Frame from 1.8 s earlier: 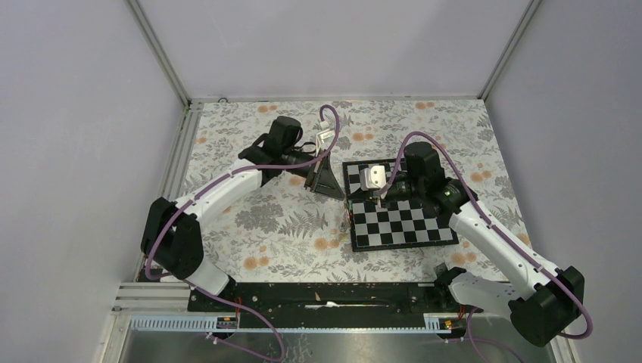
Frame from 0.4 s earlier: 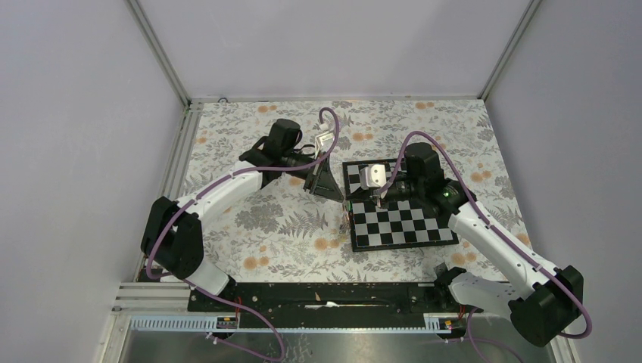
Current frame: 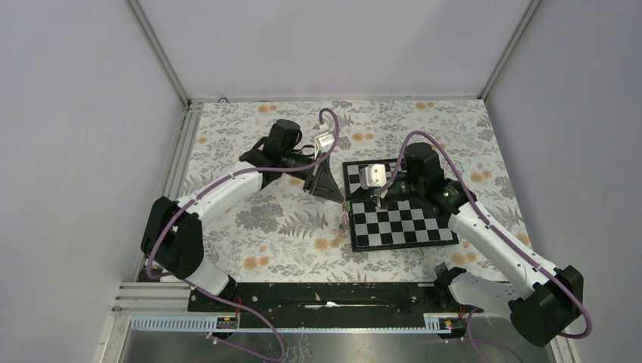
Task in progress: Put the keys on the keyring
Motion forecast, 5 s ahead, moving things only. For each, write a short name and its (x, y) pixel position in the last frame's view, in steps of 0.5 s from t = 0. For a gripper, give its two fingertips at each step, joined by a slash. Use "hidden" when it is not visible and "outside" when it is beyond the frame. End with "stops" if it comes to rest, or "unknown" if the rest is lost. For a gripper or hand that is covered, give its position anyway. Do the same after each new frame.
metal keyring with tagged keys: (344, 217) (344, 218) (344, 218) (344, 218) (344, 221) (344, 221) (341, 215) (341, 214) (334, 207) (329, 201) (330, 202)
key with green tag: (347, 205) (347, 206) (347, 206) (346, 206) (345, 206) (345, 203) (350, 199) (351, 199) (346, 197) (339, 189) (339, 188)
robot's left gripper: (344, 200)/(344, 200) (344, 202)/(344, 202) (344, 202)/(343, 202) (343, 204)/(343, 204) (342, 206)/(342, 206) (340, 201)/(340, 201) (340, 196)/(340, 196) (333, 202)/(333, 202) (331, 197)/(331, 197) (330, 192)/(330, 192) (330, 190)/(329, 190)
robot's right gripper: (346, 198)/(346, 198) (346, 199)/(346, 199) (345, 199)/(345, 199) (344, 200)/(344, 200) (342, 201)/(342, 201) (342, 197)/(342, 197) (350, 193)/(350, 193) (353, 195)/(353, 195) (344, 189)/(344, 189) (336, 183)/(336, 183) (334, 184)/(334, 184)

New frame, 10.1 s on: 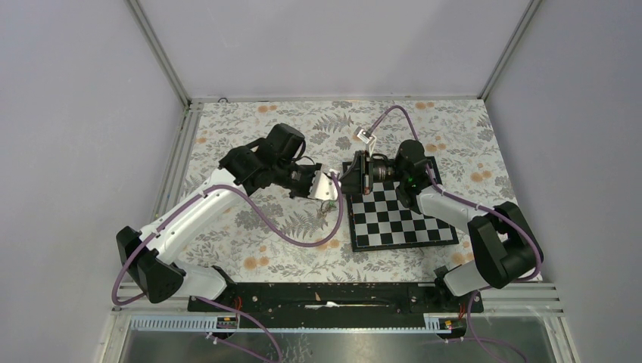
key with green tag: (339, 191) (337, 194) (334, 199) (331, 199) stops

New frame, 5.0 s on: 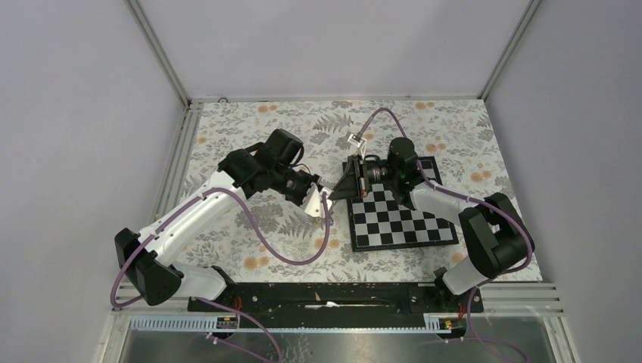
metal keyring with tagged keys: (325, 214) (325, 214) (326, 214) (327, 211) (334, 210) (340, 217) (336, 215) (339, 222) (342, 215) (326, 204) (324, 194)
key with green tag: (330, 203) (330, 202) (331, 202) (332, 198) (336, 196) (342, 195) (343, 198) (342, 201) (346, 199) (347, 197) (332, 196)
robot's left gripper: (325, 198)/(325, 198) (325, 198)/(325, 198) (324, 199)/(324, 199) (325, 194)/(325, 195) (327, 194)/(327, 194) (327, 179)/(321, 202) (335, 184)/(329, 212) (336, 190)/(331, 218) (342, 196)/(339, 208) (328, 195)/(328, 195) (328, 179)/(328, 180)
robot's right gripper: (327, 197)/(327, 197) (326, 197)/(326, 197) (326, 197)/(326, 197) (330, 193)/(330, 193) (331, 191)/(331, 191) (335, 187)/(335, 187) (339, 189)/(339, 189) (341, 189)/(341, 189) (341, 188)/(341, 188) (353, 189)/(353, 189) (357, 206)/(359, 194)

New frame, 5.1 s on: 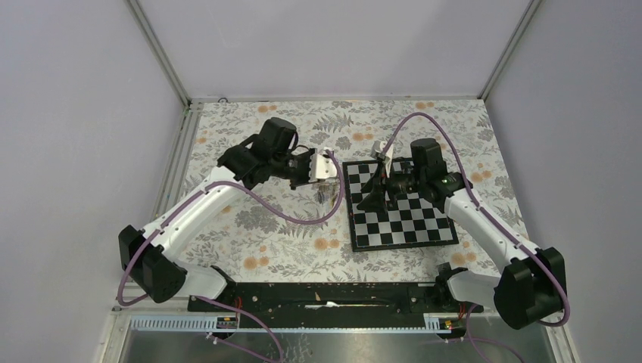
metal keyring with tagged keys: (324, 192) (313, 183) (318, 177) (317, 173) (307, 186) (291, 191) stops
key with green tag: (329, 196) (319, 193) (325, 186) (324, 183) (315, 188) (294, 178) stops
robot's left gripper: (325, 179)/(325, 179) (309, 172)/(309, 172) (311, 166)/(312, 166) (316, 163)/(316, 163) (294, 175)/(295, 175) (274, 180)/(276, 180) (265, 176)/(268, 176) (236, 147)/(259, 155) (211, 138)/(241, 144) (195, 136)/(231, 145) (205, 140)/(236, 144)
robot's right gripper: (357, 207)/(360, 191) (359, 201)/(367, 182) (366, 190)/(378, 172) (367, 189)/(380, 172) (367, 189)/(381, 172) (367, 191)/(381, 174) (367, 191)/(381, 175) (372, 186)/(389, 168) (388, 167)/(413, 153) (390, 163)/(417, 149) (392, 165)/(419, 151)

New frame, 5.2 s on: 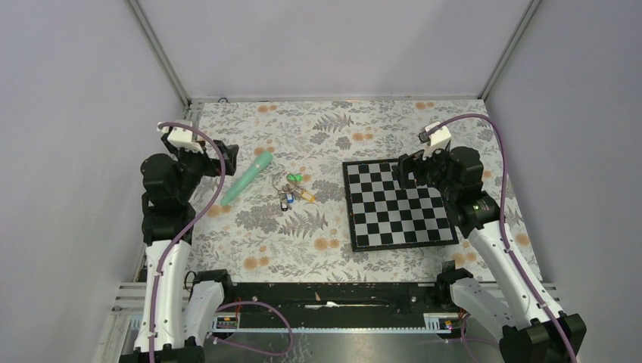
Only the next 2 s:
robot's left gripper: (205, 141)/(237, 145) (208, 145)/(239, 149) (209, 149)/(240, 153) stops

